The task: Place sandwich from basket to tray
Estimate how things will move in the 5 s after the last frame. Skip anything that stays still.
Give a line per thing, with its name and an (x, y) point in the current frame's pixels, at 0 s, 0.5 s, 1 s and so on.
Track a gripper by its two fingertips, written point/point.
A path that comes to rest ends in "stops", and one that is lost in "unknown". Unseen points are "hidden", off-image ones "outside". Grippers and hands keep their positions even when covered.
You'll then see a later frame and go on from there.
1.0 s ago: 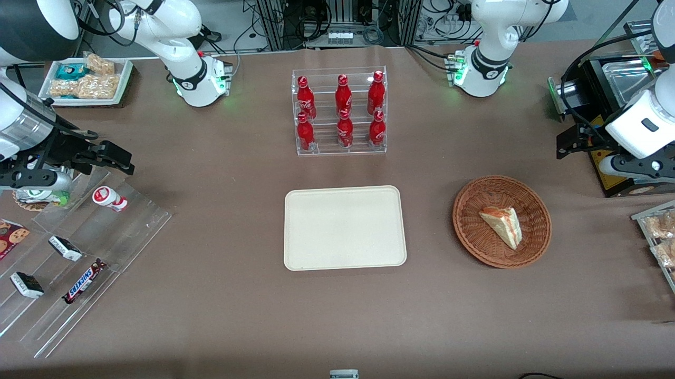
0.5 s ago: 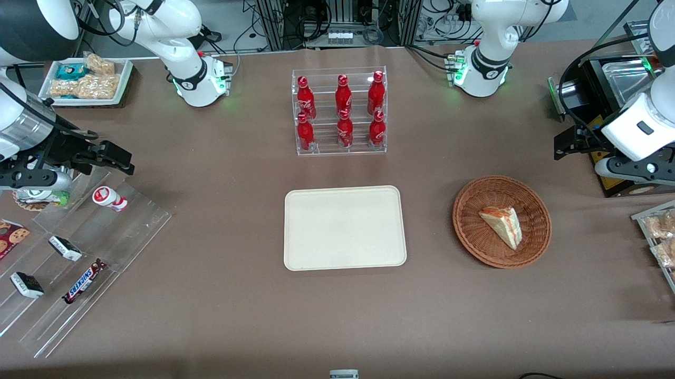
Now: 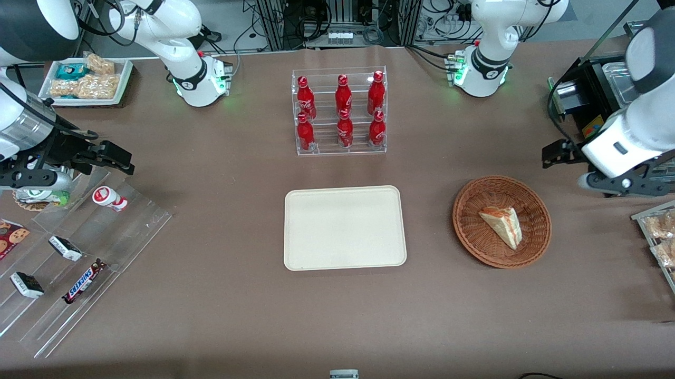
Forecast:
wedge sandwich: (503, 225) (503, 225) (503, 225) (503, 226) (502, 227) (494, 226) (431, 234) (370, 241) (353, 240) (345, 237) (345, 235)
gripper: (545, 165)/(586, 170) (516, 192)/(552, 197) (504, 208)/(534, 202) (502, 226)/(520, 207) (499, 228)/(511, 214) (497, 223)/(502, 218) (431, 226)/(438, 223) (366, 223)/(371, 223) (346, 223)/(350, 223) (334, 226)/(352, 225) (340, 213)/(372, 206)

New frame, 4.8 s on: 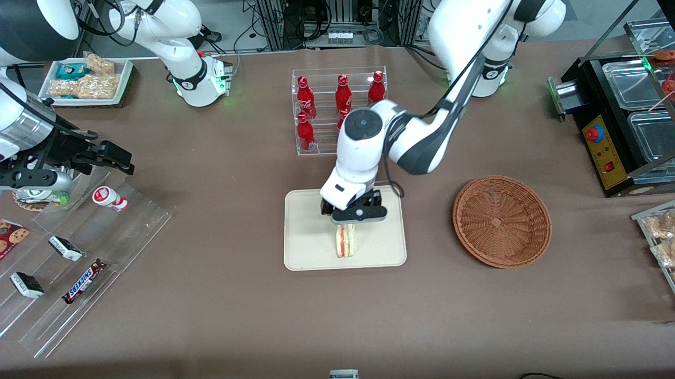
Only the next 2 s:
gripper: (333, 219)/(364, 216) (356, 210)/(390, 201) (423, 216)/(459, 205) (499, 204)/(538, 197) (542, 173)/(583, 172)

